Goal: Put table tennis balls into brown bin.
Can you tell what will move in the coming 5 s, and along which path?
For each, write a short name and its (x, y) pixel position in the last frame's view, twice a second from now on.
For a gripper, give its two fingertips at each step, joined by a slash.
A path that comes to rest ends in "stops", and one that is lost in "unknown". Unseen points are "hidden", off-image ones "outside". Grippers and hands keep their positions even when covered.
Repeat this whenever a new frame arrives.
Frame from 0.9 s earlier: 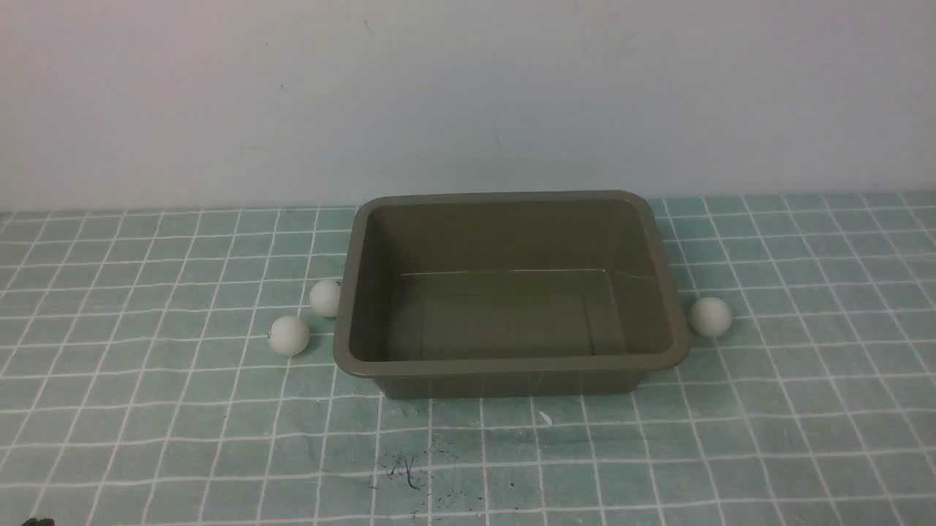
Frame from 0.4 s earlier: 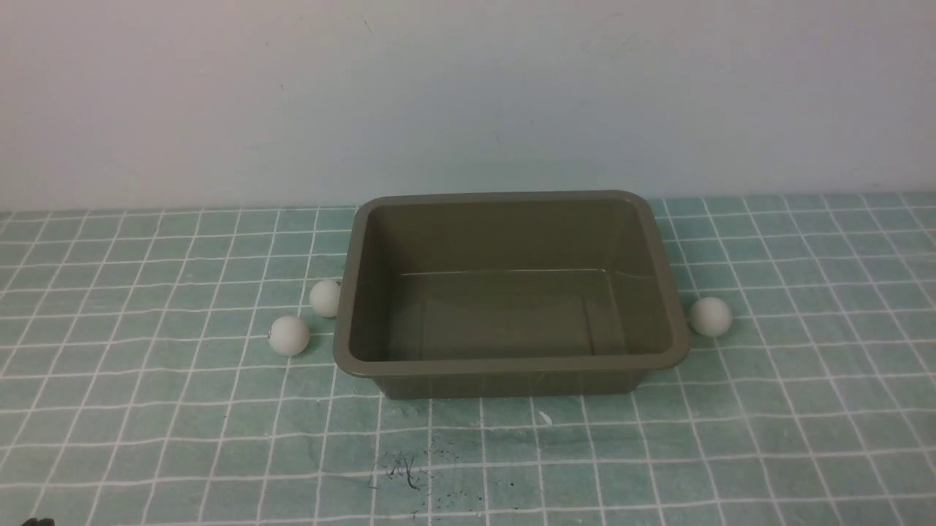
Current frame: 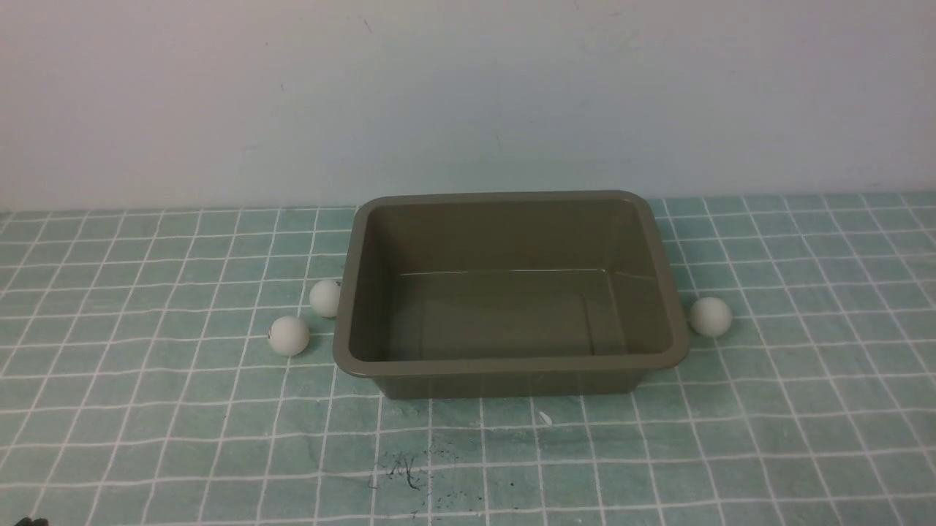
white table tennis ball: (290, 336) (290, 336) (290, 336) (290, 336) (288, 337) (304, 329) (390, 288) (458, 325) (506, 339) (510, 336) (484, 335)
white table tennis ball: (328, 298) (328, 298) (328, 298) (328, 298) hidden hidden (326, 298) (326, 298) (326, 298) (296, 276) (362, 256)
white table tennis ball: (711, 317) (711, 317) (711, 317) (711, 317) (711, 317) (711, 317) (711, 317) (724, 316) (643, 282) (573, 298) (540, 309)
robot's left gripper: outside outside outside (130, 403)/(130, 403) (240, 308)/(245, 309) (273, 333)/(309, 337) (354, 199)/(387, 207) (382, 239)/(428, 254) (270, 260)/(278, 260) (312, 294)/(340, 297) (360, 169)/(390, 177)
robot's right gripper: outside outside outside (895, 286)/(895, 286) (888, 260)/(888, 260) (885, 220)/(886, 220) (745, 258)/(794, 263) (687, 329)/(729, 331) (654, 214)/(691, 215) (689, 67)/(750, 56) outside

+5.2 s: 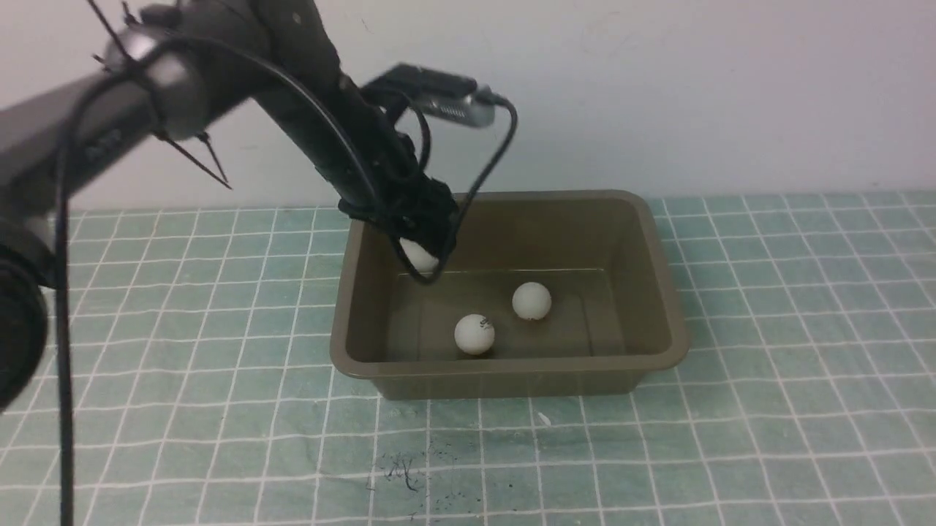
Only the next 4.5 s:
white table tennis ball: (474, 335) (477, 335) (493, 334) (511, 338) stops
white table tennis ball: (420, 253) (434, 319) (452, 340) (470, 341) (480, 338) stops
white table tennis ball: (531, 301) (511, 291) (504, 297) (503, 306) (505, 310) stops
robot's left gripper: (415, 235)/(448, 249) (319, 144)/(322, 145) (146, 215)/(146, 215) outside outside outside stops

